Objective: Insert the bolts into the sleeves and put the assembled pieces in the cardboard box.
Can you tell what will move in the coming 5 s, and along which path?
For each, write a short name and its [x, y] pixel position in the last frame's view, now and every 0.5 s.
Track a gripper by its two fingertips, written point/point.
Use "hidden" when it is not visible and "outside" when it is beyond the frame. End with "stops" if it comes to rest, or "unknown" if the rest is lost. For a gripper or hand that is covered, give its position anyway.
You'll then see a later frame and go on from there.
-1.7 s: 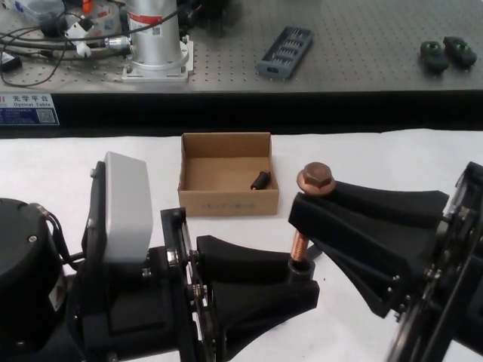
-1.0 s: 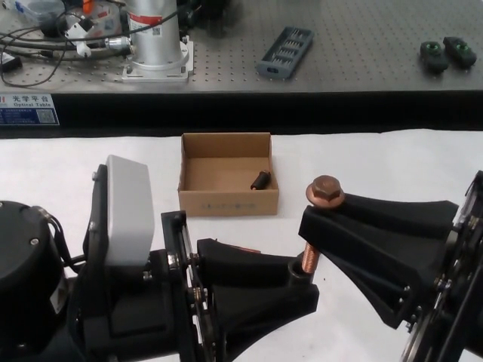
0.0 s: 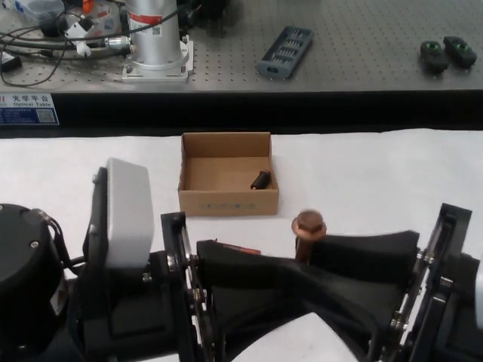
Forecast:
rusty flange bolt: [304, 253] [299, 277] [278, 231] [253, 166] [232, 115] [227, 116] [225, 127] [229, 167] [236, 172] [247, 181] [251, 181]
black sleeve: hidden [299, 273] [279, 221] [254, 156] [234, 105] [229, 109] [226, 122] [231, 160] [238, 169] [248, 180] [252, 179]
robot's left gripper: [299, 207]/[302, 225] [298, 207]/[302, 225] [254, 122]/[259, 143] [252, 29]/[252, 50] [246, 12]/[245, 29] [236, 22]/[236, 36] [239, 72]/[238, 84] [247, 111]/[246, 122] [249, 122]/[248, 132] [262, 120]/[259, 140] [267, 53]/[265, 74]
robot's right gripper: [288, 274]/[305, 249] [284, 277]/[309, 240] [465, 197]/[472, 192] outside outside outside outside outside outside outside outside

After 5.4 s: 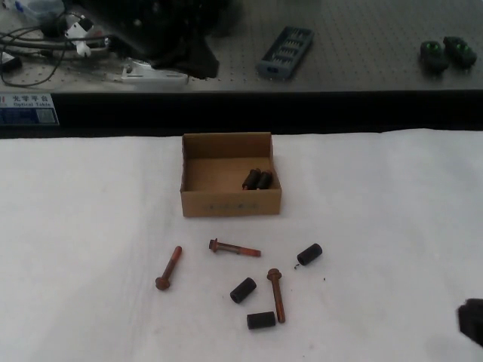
rusty flange bolt: [169, 269] [169, 269] [169, 269] [169, 269] [170, 269] [172, 270] [174, 271] [177, 271] [180, 271] [182, 273] [179, 281]
robot's left gripper: outside/[220, 8] [193, 4]/[191, 12] [169, 102]/[168, 103] [74, 157]/[74, 158] outside outside outside stops
robot's right gripper: [466, 320]/[469, 318] [356, 266]/[358, 266] [292, 192]/[295, 188] [234, 199]/[239, 190] [181, 251]/[180, 239] [159, 234]/[153, 224] [169, 267]/[165, 263] [172, 274]/[158, 258] [188, 283]/[175, 268] [189, 283]/[176, 270] [176, 296]/[167, 286]

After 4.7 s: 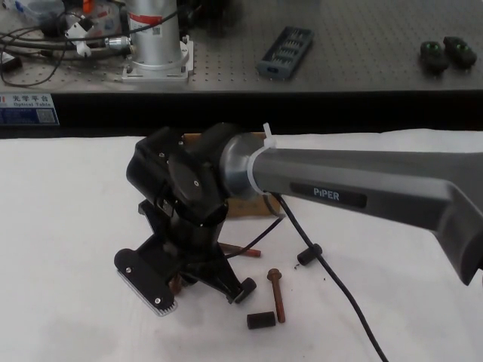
rusty flange bolt: [183, 274] [177, 287] [176, 290] [164, 283] [182, 189] [248, 70] [416, 71] hidden hidden hidden hidden
black sleeve: [243, 290] [243, 290] [243, 290] [243, 290] [243, 290] [243, 290] [243, 290] [243, 290] [243, 290] [243, 290] [234, 286]
robot's left gripper: outside outside outside outside outside [61, 223]/[60, 224] [236, 192]/[236, 193] [277, 175]/[258, 198] [294, 227]/[277, 244] [302, 221]/[285, 236] [290, 202]/[272, 216]
robot's right gripper: [186, 284]/[176, 274] [170, 302]/[160, 293] [170, 307]/[161, 297] [155, 292]/[154, 288] [156, 169]/[158, 165] [246, 44]/[249, 41] [436, 50]/[439, 47] outside outside outside outside

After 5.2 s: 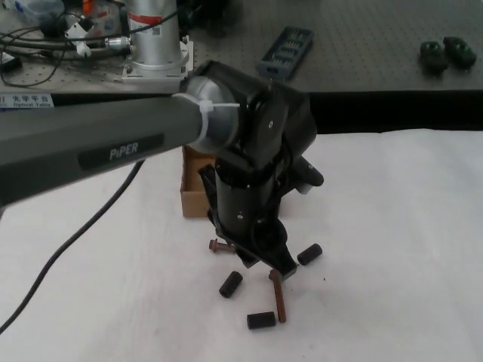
rusty flange bolt: hidden hidden hidden hidden hidden hidden [281, 164] [234, 192] [242, 189] [242, 196] [236, 206]
black sleeve: [231, 284] [231, 284] [243, 255] [255, 226] [266, 198] [241, 247] [239, 270] [243, 261] [243, 259] [241, 256] [236, 247]
robot's left gripper: [289, 194]/[272, 210] [275, 215]/[260, 232] [274, 238]/[262, 252] [275, 245]/[267, 254] [306, 129]/[299, 143] [274, 133]/[272, 154] [234, 193]/[238, 211] [234, 189]/[240, 207] [233, 187]/[238, 204] [227, 176]/[232, 193] [225, 177]/[230, 194]
robot's right gripper: outside outside outside outside outside [443, 119]/[445, 117] [231, 174]/[232, 170] [229, 167]/[231, 164] [241, 171]/[242, 168] [241, 181]/[243, 178] [242, 208]/[244, 202]

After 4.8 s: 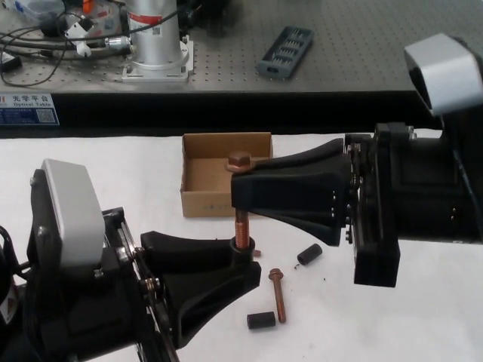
rusty flange bolt: [241, 202] [229, 212] [223, 206] [240, 141] [251, 133] [253, 143] [233, 166] [240, 170] [237, 175] stops
black sleeve: [241, 256] [229, 233] [223, 201] [241, 134] [253, 125] [256, 135] [236, 158] [243, 165] [238, 171] stops
robot's left gripper: [225, 174]/[231, 192] [215, 155]/[223, 173] [175, 95]/[186, 117] [231, 33]/[233, 56] [292, 10]/[290, 27] [278, 76]/[274, 88] [255, 110]/[252, 121] [261, 121]/[258, 131] [262, 116]/[257, 137] [217, 53]/[216, 57] [130, 94]/[130, 94]
robot's right gripper: [242, 190]/[243, 187] [240, 233]/[248, 213] [302, 185]/[307, 178] outside outside outside outside outside outside outside [359, 167]/[360, 166]

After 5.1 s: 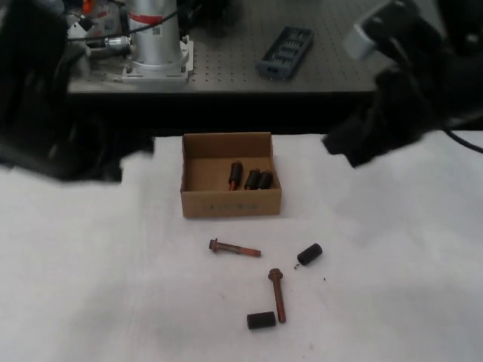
rusty flange bolt: [234, 248] [234, 248] [234, 248] [234, 248] [234, 250] [235, 226] [305, 194] hidden hidden hidden hidden
robot's left gripper: [110, 127]/[110, 128] [61, 200]/[61, 201] [32, 224]/[33, 225] [33, 226]/[33, 227] [33, 241]/[33, 242] [78, 258]/[78, 259] [130, 239]/[121, 271] [252, 220]/[235, 239] [302, 238]/[282, 249] [290, 268]/[270, 274] [301, 257]/[282, 263]
robot's right gripper: [328, 166]/[332, 163] [225, 181]/[234, 169] [234, 235]/[241, 222] [221, 249]/[227, 236] [222, 257]/[227, 246] [215, 243]/[216, 241] [266, 169]/[268, 167] [452, 180]/[456, 177] outside outside outside

